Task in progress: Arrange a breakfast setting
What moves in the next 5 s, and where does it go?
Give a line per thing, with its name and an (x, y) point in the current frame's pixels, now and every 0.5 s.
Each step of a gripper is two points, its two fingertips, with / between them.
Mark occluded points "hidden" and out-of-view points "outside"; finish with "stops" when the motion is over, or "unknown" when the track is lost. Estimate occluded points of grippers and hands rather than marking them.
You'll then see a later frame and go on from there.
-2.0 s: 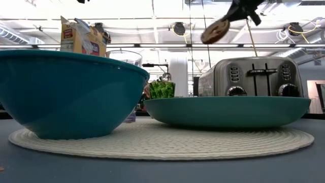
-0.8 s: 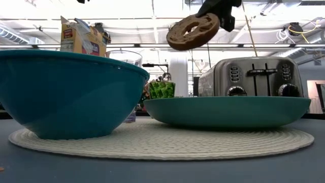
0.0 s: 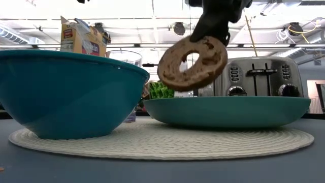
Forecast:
raisin bagel half: (192, 64) (189, 90) (191, 95) (192, 97) (196, 107) hidden hidden hidden hidden hidden hidden
robot's right gripper: (185, 40)/(186, 42) (186, 67)/(186, 69) (191, 77)/(191, 78) (190, 74)/(190, 77) (186, 66)/(186, 74) (194, 10)/(190, 30) outside outside outside outside outside

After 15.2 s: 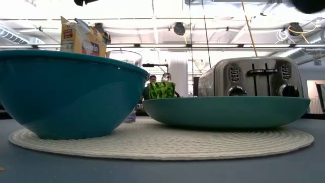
dark red fruit: (310, 1) (245, 5) (209, 8) (191, 15) (189, 34) (177, 43) (166, 63) (164, 79) (166, 86) (168, 90) (170, 95)
robot's right gripper: outside outside/(247, 9) outside/(211, 5) (190, 3)/(198, 6) (188, 29)/(197, 31) (178, 34)/(185, 35) (165, 60)/(172, 59) (163, 78)/(170, 74) (163, 79)/(171, 75) (167, 88)/(173, 82) (170, 95)/(176, 89)

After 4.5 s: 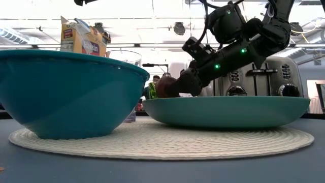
dark red fruit: (168, 90) (170, 95) (173, 99) hidden hidden hidden hidden hidden hidden hidden hidden
robot's right gripper: (167, 88)/(173, 82) (170, 95)/(176, 89) (173, 98)/(178, 91) (170, 100)/(176, 92) (169, 97)/(176, 90) (160, 75)/(170, 72) (168, 28)/(178, 35) (174, 3)/(184, 16) (170, 30)/(182, 38) (173, 51)/(185, 60) (166, 58)/(178, 65)

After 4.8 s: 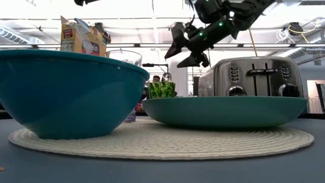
metal spoon: (164, 92) (164, 92) (164, 92) (164, 92) (164, 92) (164, 92) (163, 92) (161, 91) (160, 91) (160, 80) (161, 63)
robot's left gripper: outside (117, 2)/outside stops
robot's right gripper: (166, 56)/(178, 64) (169, 60)/(182, 66) (161, 71)/(174, 78) (159, 80)/(172, 86) (158, 77)/(170, 83) (160, 78)/(168, 81) (161, 78)/(166, 80) (163, 79)/(164, 79) (163, 79)/(164, 79) (163, 78)/(163, 78) (164, 62)/(164, 62)

